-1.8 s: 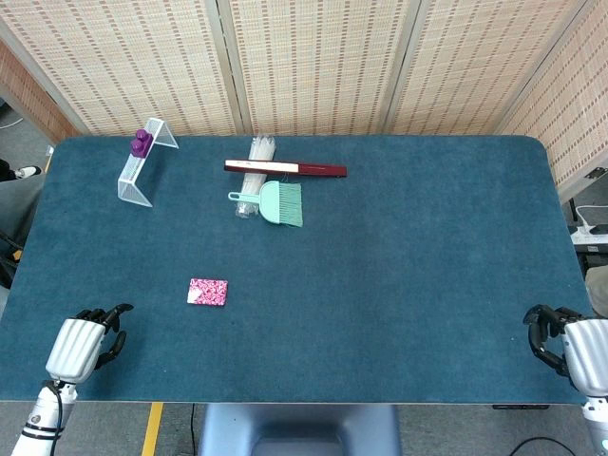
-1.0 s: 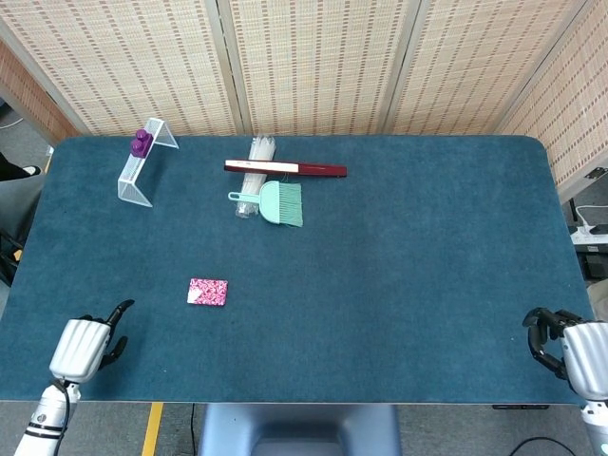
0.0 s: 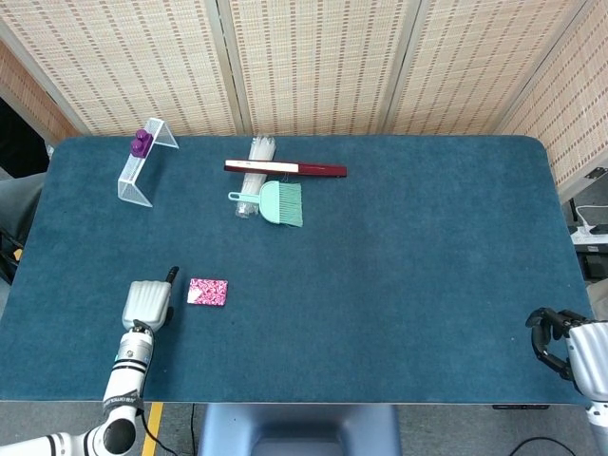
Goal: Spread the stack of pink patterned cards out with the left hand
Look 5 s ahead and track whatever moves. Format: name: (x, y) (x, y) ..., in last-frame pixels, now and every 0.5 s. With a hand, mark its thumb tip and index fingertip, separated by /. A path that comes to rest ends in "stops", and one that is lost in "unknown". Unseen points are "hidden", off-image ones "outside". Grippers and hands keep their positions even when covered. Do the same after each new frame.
left robot hand: (171, 308)/(177, 268) (191, 301)/(193, 275) (195, 302)/(199, 271) (199, 302)/(203, 271) (199, 302)/(201, 272) (198, 301)/(201, 272) (199, 301)/(202, 272) (199, 301)/(202, 271) (202, 302)/(206, 273) (204, 303)/(209, 275) (206, 304)/(211, 272)

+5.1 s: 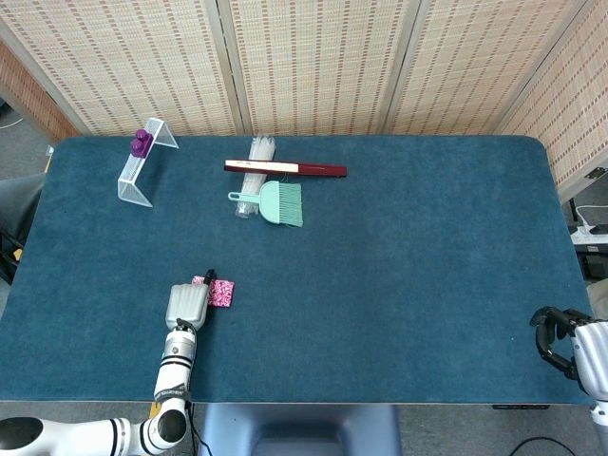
pink patterned card: (213, 292) (214, 293) (214, 291) (184, 281) (158, 282) stops
left robot hand: (206, 305)/(212, 271) (211, 305)/(217, 276) (212, 304)/(218, 274) (182, 295)/(187, 263) (156, 295)/(158, 264) (151, 298)/(153, 263) (174, 305)/(178, 268) (200, 310)/(207, 274) (206, 306)/(213, 275) (209, 306)/(216, 276) (200, 307)/(206, 276)

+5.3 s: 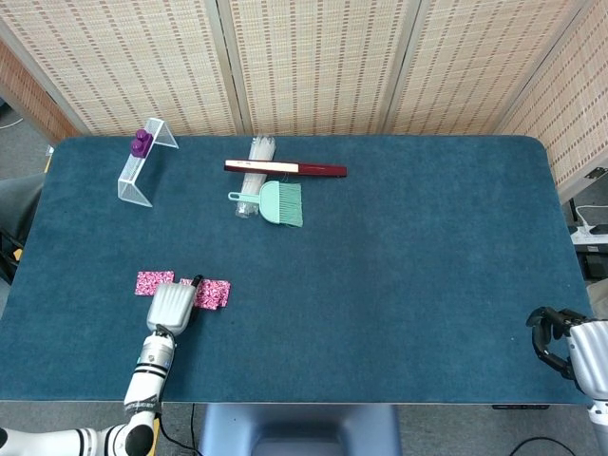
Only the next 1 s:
pink patterned card: (199, 294) (158, 309) (144, 318)
left robot hand: (195, 308)/(200, 276) (154, 324)/(158, 293) (141, 333)/(143, 301)

